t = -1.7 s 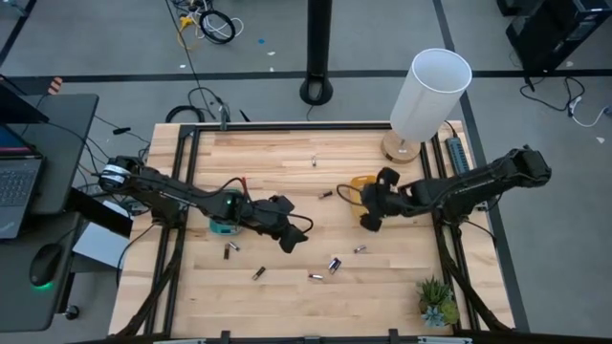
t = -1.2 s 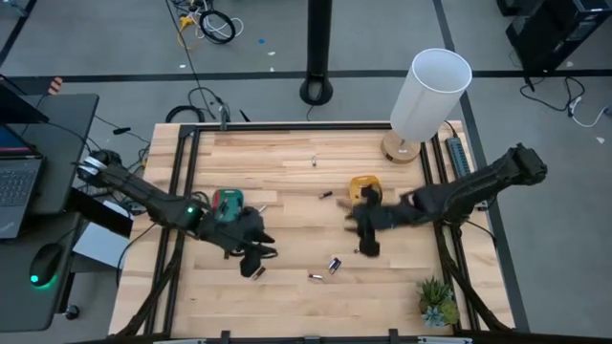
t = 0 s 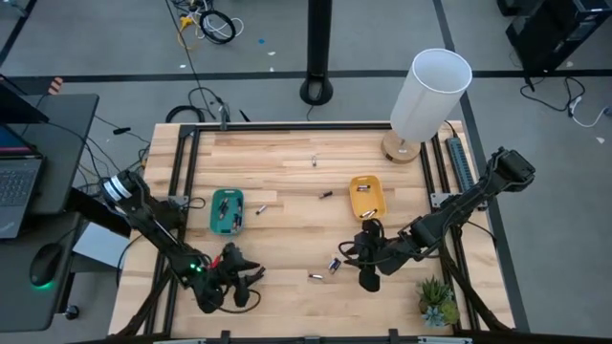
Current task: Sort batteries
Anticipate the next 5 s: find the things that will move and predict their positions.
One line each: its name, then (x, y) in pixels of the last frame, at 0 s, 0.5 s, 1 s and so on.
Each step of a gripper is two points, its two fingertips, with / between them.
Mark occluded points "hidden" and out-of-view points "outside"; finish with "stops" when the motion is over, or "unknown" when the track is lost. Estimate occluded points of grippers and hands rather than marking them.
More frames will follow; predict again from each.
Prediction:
black and copper battery: (326, 195) (326, 195) (326, 195) (326, 195) (326, 195) (326, 195) (326, 195) (326, 195) (325, 194) (322, 190) (307, 177)
robot's left gripper: (260, 265)/(264, 276) (263, 265)/(269, 277) (261, 265)/(262, 268) (256, 247)/(258, 250) (228, 204)/(231, 206) (225, 198)/(236, 204) (237, 191)/(246, 196) (241, 193)/(250, 197) (243, 196)/(252, 199) (245, 189)/(254, 193) (282, 187)/(288, 196)
robot's right gripper: (345, 262)/(345, 254) (346, 266)/(347, 259) (347, 268)/(347, 262) (346, 268)/(346, 262) (339, 258)/(339, 252) (326, 220)/(326, 213) (328, 197)/(327, 187) (322, 199)/(319, 189) (322, 200)/(322, 197) (322, 190)/(321, 188) (305, 176)/(305, 173)

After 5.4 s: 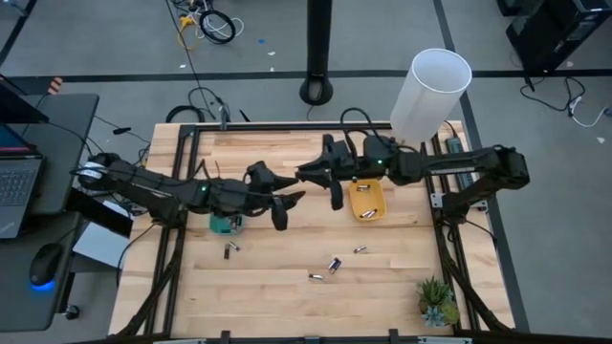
robot's left gripper: (299, 181)/(305, 193) (304, 172)/(311, 182) (295, 167)/(297, 170) (234, 194)/(237, 197) (230, 205)/(235, 209) (275, 212)/(279, 218) (282, 202)/(286, 209) (284, 206)/(288, 212) (283, 203)/(288, 209) stops
robot's right gripper: (297, 172)/(297, 169) (292, 184)/(291, 181) (302, 177)/(302, 171) (312, 159)/(313, 153) (307, 175)/(308, 169) (336, 233)/(334, 228) (337, 279)/(334, 274) (336, 277)/(331, 265) (341, 272)/(336, 263) stops

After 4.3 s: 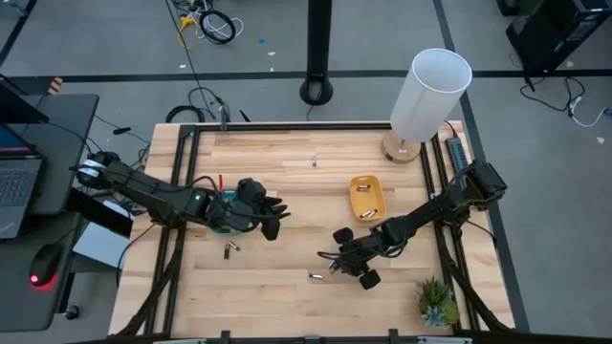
black and copper battery: (336, 267) (335, 267) (335, 267) (332, 250) (327, 222) (321, 193) (303, 181) (289, 183) (290, 186) hidden hidden
robot's left gripper: (282, 201)/(287, 207) (282, 199)/(287, 205) (281, 197)/(286, 203) (282, 198)/(287, 204) (282, 205)/(287, 211) (287, 202)/(291, 209) (311, 189)/(314, 197) (311, 183)/(316, 194) (312, 184)/(313, 188) (285, 181)/(287, 184) (229, 216)/(231, 217)
robot's right gripper: (342, 272)/(337, 264) (339, 274)/(335, 265) (339, 273)/(335, 265) (331, 275)/(328, 269) (333, 272)/(332, 269) (321, 212)/(321, 209) (303, 177)/(303, 175) (291, 186)/(291, 183) (292, 194)/(292, 188) (311, 183)/(313, 170) (310, 189)/(312, 179)

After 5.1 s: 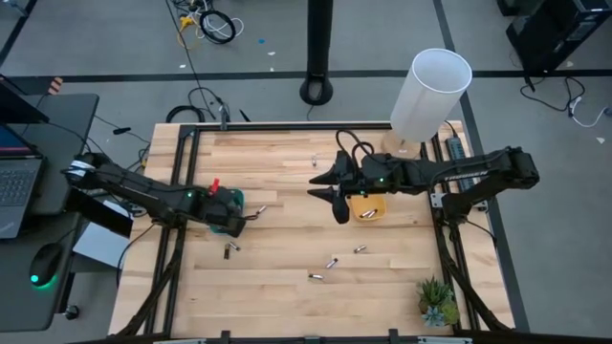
silver battery: (316, 277) hidden hidden hidden (316, 277) hidden hidden hidden hidden (372, 198) (371, 197)
robot's left gripper: (226, 216)/(231, 219) (239, 216)/(248, 225) (245, 221)/(253, 229) (244, 224)/(252, 232) (243, 224)/(250, 232) (243, 225)/(250, 233) (252, 218)/(260, 226) (259, 207)/(267, 214) (259, 209)/(267, 216) (259, 212)/(267, 219) (260, 208)/(268, 214)
robot's right gripper: (309, 192)/(310, 182) (312, 227)/(311, 217) (307, 285)/(306, 275) (306, 279)/(306, 271) (315, 278)/(315, 270) (315, 274)/(315, 272) (325, 239)/(326, 238) (370, 191)/(374, 185) (359, 234)/(360, 225) (364, 253)/(363, 246) (361, 255)/(359, 245)

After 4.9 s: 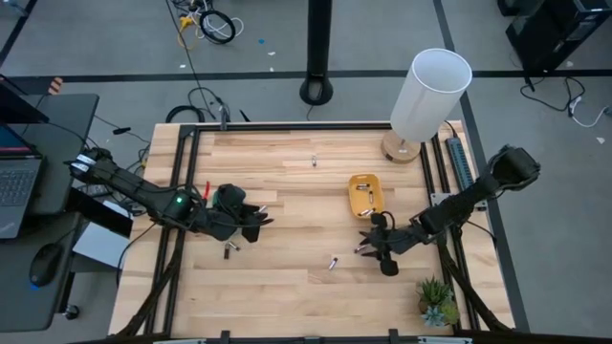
silver battery: (360, 249) (360, 241) (360, 233) hidden (368, 195) (368, 195) (368, 195) (368, 195) hidden hidden hidden
robot's right gripper: (361, 255)/(359, 244) (357, 255)/(356, 249) (356, 253)/(356, 252) (363, 205)/(365, 200) (351, 234)/(349, 222) (335, 265)/(331, 255) (332, 272)/(328, 263) (331, 269)/(330, 267) (336, 246)/(336, 245) (360, 190)/(362, 184) (344, 193)/(347, 184)

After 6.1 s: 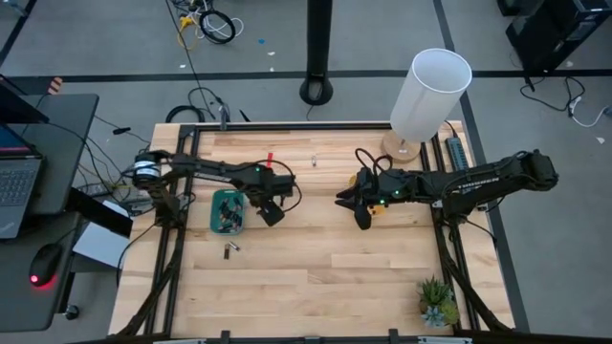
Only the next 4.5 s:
silver battery: (261, 209) hidden (277, 217) hidden (302, 238) (310, 243) hidden hidden hidden (360, 192)
robot's left gripper: (259, 201)/(266, 210) (259, 211)/(262, 216) (272, 206)/(272, 207) (288, 204)/(288, 205) (289, 226)/(289, 227) (264, 219)/(265, 219) (255, 219)/(255, 220) (255, 213)/(256, 214) (257, 205)/(257, 205) (258, 203)/(261, 205)
robot's right gripper: (335, 201)/(336, 195) (333, 201)/(334, 195) (335, 200)/(337, 193) (344, 228)/(344, 221) (320, 254)/(318, 244) (307, 253)/(304, 241) (314, 255)/(312, 250) (317, 240)/(317, 239) (353, 194)/(353, 191) (337, 181)/(341, 174)

